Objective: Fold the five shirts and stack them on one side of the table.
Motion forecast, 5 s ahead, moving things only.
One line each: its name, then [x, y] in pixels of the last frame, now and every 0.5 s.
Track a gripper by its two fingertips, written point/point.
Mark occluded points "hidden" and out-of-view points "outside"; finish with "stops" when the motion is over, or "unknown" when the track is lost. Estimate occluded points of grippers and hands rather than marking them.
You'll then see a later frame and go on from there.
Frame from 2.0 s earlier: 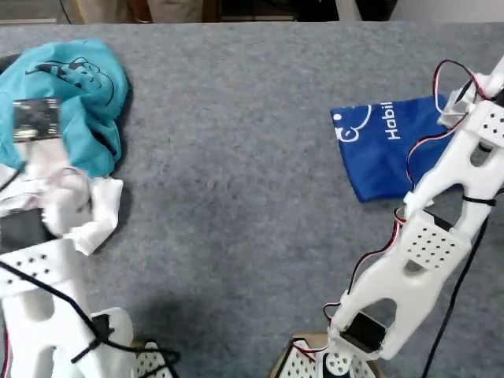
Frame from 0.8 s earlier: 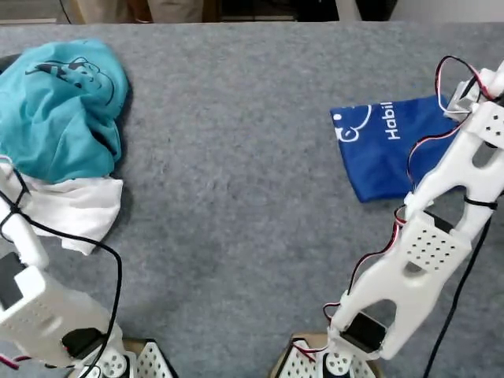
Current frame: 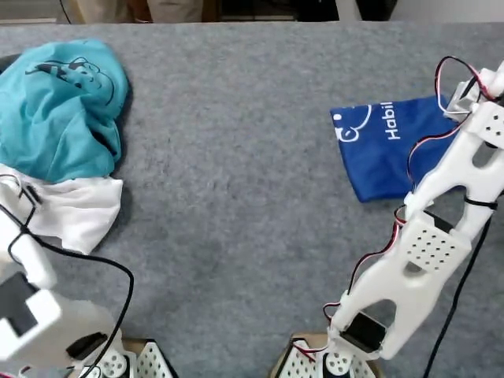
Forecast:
white shirt: [61, 206] [61, 205] [63, 183] [164, 210] [224, 227] [224, 227] [224, 227] [238, 179] [236, 128] [244, 175] [244, 175]
left gripper: [8, 186]/[31, 192] [16, 180]/[22, 181] [35, 132]/[41, 134] [156, 142]/[186, 155] [177, 155]/[226, 165] [128, 213]/[169, 220] [155, 249]/[175, 257] [151, 213]/[166, 218] [135, 178]/[176, 183] [83, 167]/[123, 159] [115, 201]/[154, 201]
right gripper: [452, 120]/[460, 124] [449, 118]/[457, 123] [449, 118]/[457, 123] [448, 114]/[457, 119] [391, 124]/[405, 128] [288, 166]/[309, 163] [257, 184]/[274, 181] [255, 128]/[265, 126] [239, 74]/[247, 71] [280, 96]/[287, 83] [262, 130]/[281, 122]

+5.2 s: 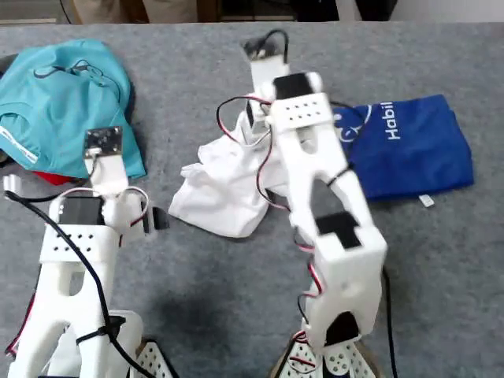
white shirt: [244, 175] [241, 178] [241, 178] [241, 178] [241, 178] [241, 178] [231, 172] [211, 152] [183, 142] [228, 167] [253, 179]
left gripper: [128, 214]/[166, 218] [132, 224]/[170, 229] [132, 224]/[170, 229] [127, 224]/[165, 229] [122, 225]/[159, 228] [118, 225]/[155, 228] [118, 225]/[155, 228] [118, 225]/[155, 228] [118, 220]/[153, 218] [122, 215]/[155, 211] [153, 200]/[183, 198]
right gripper: [255, 143]/[279, 137] [225, 143]/[246, 137] [180, 115]/[198, 106] [193, 120]/[213, 112] [207, 125]/[228, 118] [218, 139]/[237, 134] [208, 144]/[217, 141] [180, 78]/[188, 73] [204, 56]/[212, 52] [295, 142]/[303, 141] [338, 182]/[345, 183]

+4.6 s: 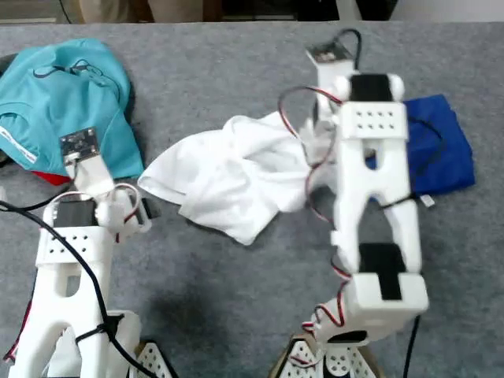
white shirt: [240, 173] [256, 180] [271, 188] [278, 191] [280, 192] [281, 192] [283, 192] [268, 201] [205, 217] [192, 224] [193, 228]
left gripper: [123, 214]/[156, 209] [160, 196]/[190, 195] [198, 177]/[224, 181] [213, 181]/[235, 187] [214, 200]/[230, 208] [213, 205]/[224, 212] [210, 201]/[217, 205] [162, 195]/[169, 198] [75, 208]/[82, 209] [67, 225]/[73, 227] [80, 243]/[86, 245]
right gripper: [317, 164]/[324, 164] [343, 187]/[350, 188] [369, 210]/[376, 212] [380, 219]/[386, 223] [380, 220]/[386, 223] [380, 221]/[386, 224] [380, 222]/[386, 225] [400, 232]/[415, 240] [327, 201]/[349, 201] [259, 181]/[280, 177] [199, 166]/[217, 160]

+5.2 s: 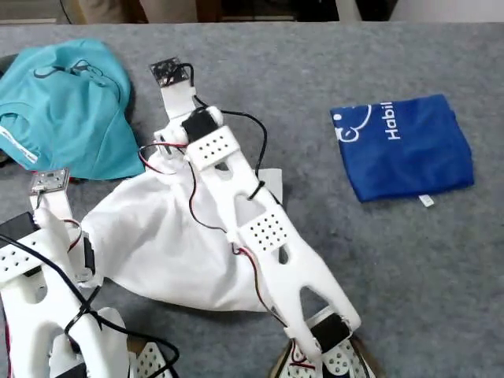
white shirt: [194, 230] [198, 227] [203, 224] [208, 224] [205, 208] [208, 194] [215, 196] [216, 198] [214, 198] [208, 203] [181, 206]
left gripper: [85, 250]/[91, 252] [92, 233]/[98, 234] [98, 216]/[104, 216] [102, 180]/[108, 179] [100, 130]/[107, 129] [130, 95]/[138, 94] [151, 89]/[177, 87] [202, 157]/[232, 163] [257, 229]/[267, 235] [223, 224]/[230, 228] [153, 236]/[161, 240]
right gripper: [175, 161]/[192, 153] [225, 170]/[238, 165] [275, 179]/[285, 177] [312, 206]/[321, 206] [332, 208]/[347, 210] [331, 197]/[351, 200] [343, 205]/[362, 209] [336, 200]/[356, 203] [334, 178]/[353, 181] [367, 173]/[386, 178] [283, 167]/[306, 165]

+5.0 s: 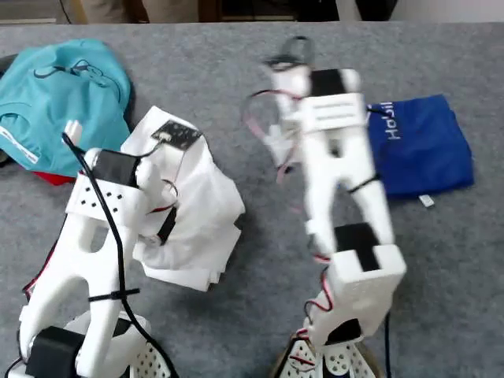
white shirt: [181, 206] [181, 206] [181, 206] [181, 206] [180, 206] [180, 206] [202, 194] [224, 181] [232, 177] [231, 177] [227, 171]
left gripper: [153, 236]/[161, 240] [155, 240]/[163, 243] [153, 242]/[161, 245] [150, 243]/[157, 246] [142, 243]/[155, 246] [137, 244]/[150, 248] [150, 247]/[169, 253] [163, 251]/[187, 259] [183, 260]/[204, 270] [197, 266]/[211, 275] [164, 249]/[172, 252]
right gripper: [283, 167]/[306, 165] [223, 177]/[244, 171] [205, 181]/[222, 176] [197, 183]/[211, 181] [186, 198]/[200, 195] [199, 199]/[207, 197] [243, 163]/[256, 161] [287, 126]/[305, 126] [298, 133]/[317, 134] [283, 166]/[298, 165] [270, 161]/[279, 159]

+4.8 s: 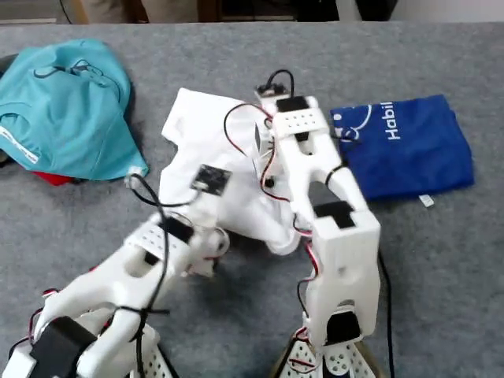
white shirt: [230, 176] [224, 164] [217, 159] [217, 159] [217, 159] [217, 159] [216, 159] [217, 157] [224, 150] stops
left gripper: [198, 265]/[206, 269] [113, 225]/[120, 227] [76, 216]/[88, 217] [163, 220]/[181, 226] [250, 225]/[273, 235] [246, 221]/[259, 226] [232, 223]/[240, 227] [200, 224]/[212, 229] [159, 214]/[184, 222] [213, 220]/[248, 232] [239, 219]/[260, 225]
right gripper: [268, 183]/[279, 180] [272, 129]/[280, 128] [274, 101]/[282, 99] [301, 108]/[314, 108] [328, 115]/[346, 117] [300, 111]/[321, 111] [273, 118]/[290, 116] [275, 114]/[284, 113] [287, 101]/[295, 101] [313, 83]/[321, 85] [320, 83]/[329, 85]

